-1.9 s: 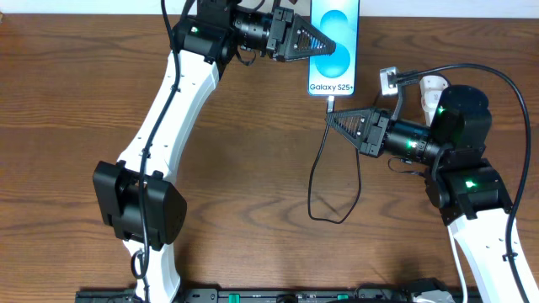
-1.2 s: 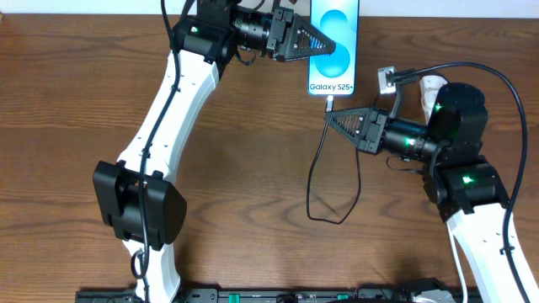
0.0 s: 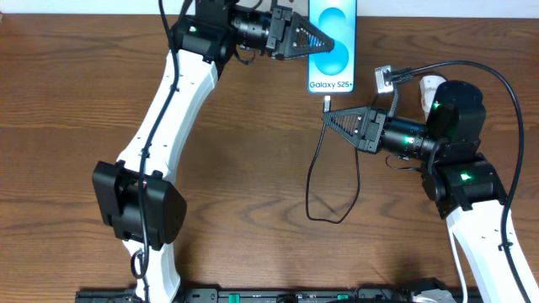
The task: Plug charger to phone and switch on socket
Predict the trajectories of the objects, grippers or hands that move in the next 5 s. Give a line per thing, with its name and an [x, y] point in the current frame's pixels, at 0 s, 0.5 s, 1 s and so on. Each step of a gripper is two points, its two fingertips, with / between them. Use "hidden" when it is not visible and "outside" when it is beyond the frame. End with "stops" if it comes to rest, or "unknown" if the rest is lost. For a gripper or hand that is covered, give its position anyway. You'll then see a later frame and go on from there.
blue-screen Galaxy phone: [332, 45] [329, 43] [328, 42] [328, 42] [328, 42] [330, 44] [331, 43] [331, 43] [334, 45] [303, 81] [300, 119]
black charger cable: [354, 153] [354, 153] [354, 153] [354, 152] [354, 152] [354, 151] [354, 151] [355, 151] [355, 151] [354, 163] [355, 173]
robot's left gripper: [332, 44]/[332, 44] [330, 43]/[330, 43] [328, 42]/[328, 41] [328, 42]/[328, 41] [328, 42]/[328, 42] [332, 44]/[332, 44] [332, 44]/[332, 44] [332, 44]/[332, 44] [335, 44]/[335, 44] [301, 85]/[302, 85] [300, 122]/[301, 121]
robot's right gripper: [323, 117]/[323, 117] [323, 117]/[323, 117] [324, 116]/[324, 116] [324, 115]/[324, 115] [324, 113]/[324, 113] [324, 114]/[324, 114] [326, 111]/[326, 111] [327, 109]/[327, 109] [324, 108]/[333, 108] [320, 129]/[342, 131] [330, 141]/[360, 148]

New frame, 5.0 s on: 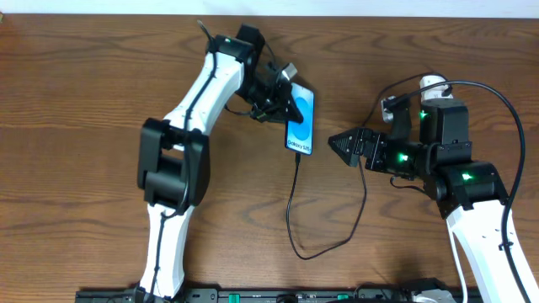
blue-screen Galaxy phone: [300, 119] [295, 127] [296, 126] [296, 132] [294, 135] stops
robot's left gripper: [300, 122]/[301, 121] [295, 130]/[296, 129] [297, 128]/[298, 128] [296, 134]/[297, 134] [288, 138]/[295, 136] [279, 139]/[301, 134] [256, 128]/[286, 126] [214, 69]/[254, 68] stops
robot's right gripper: [330, 141]/[360, 148] [335, 141]/[367, 149] [336, 142]/[368, 150] [336, 144]/[369, 153] [336, 144]/[369, 153] [343, 151]/[378, 162] [348, 152]/[386, 164] [419, 88]/[459, 109] [462, 79]/[497, 107] [454, 107]/[481, 136] [464, 100]/[492, 129]

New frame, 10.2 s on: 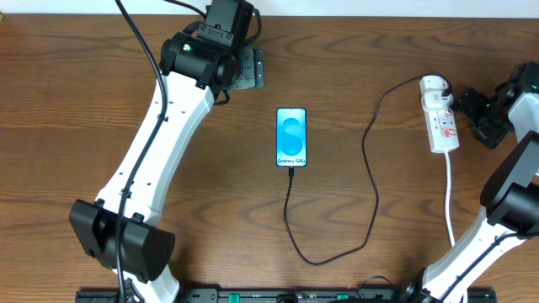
robot's right gripper: [453, 104]/[478, 131] [450, 107]/[475, 134] [440, 117]/[465, 146] [448, 122]/[480, 153] [384, 171]/[423, 183] [384, 176]/[425, 185] [384, 179]/[424, 189] [378, 183]/[423, 179] [374, 180]/[420, 168] [380, 172]/[428, 162] [381, 174]/[428, 165]

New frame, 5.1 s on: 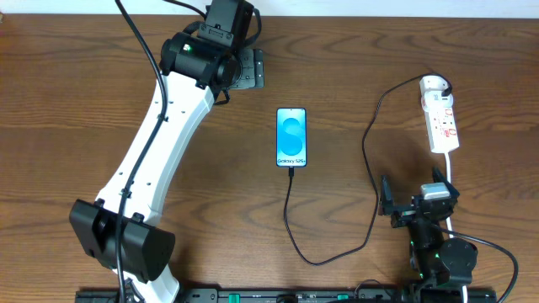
robot's left gripper: [213, 70]/[253, 70] [213, 70]/[253, 70] [213, 70]/[253, 70] [213, 70]/[253, 70] [213, 70]/[253, 70] [212, 72]/[252, 71] [196, 119]/[235, 121] [168, 141]/[209, 139] [178, 152]/[215, 156] [171, 167]/[210, 175] [165, 166]/[204, 170]

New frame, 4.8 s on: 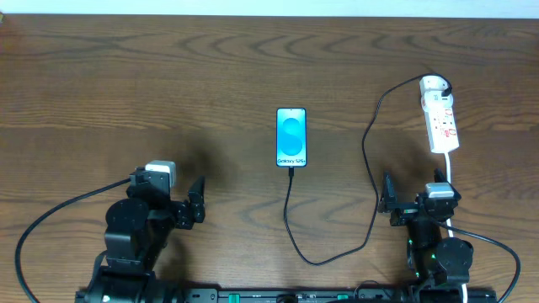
robot's left gripper: [164, 172]/[203, 177] [164, 164]/[201, 167] [156, 170]/[192, 169] [152, 172]/[189, 172] stops

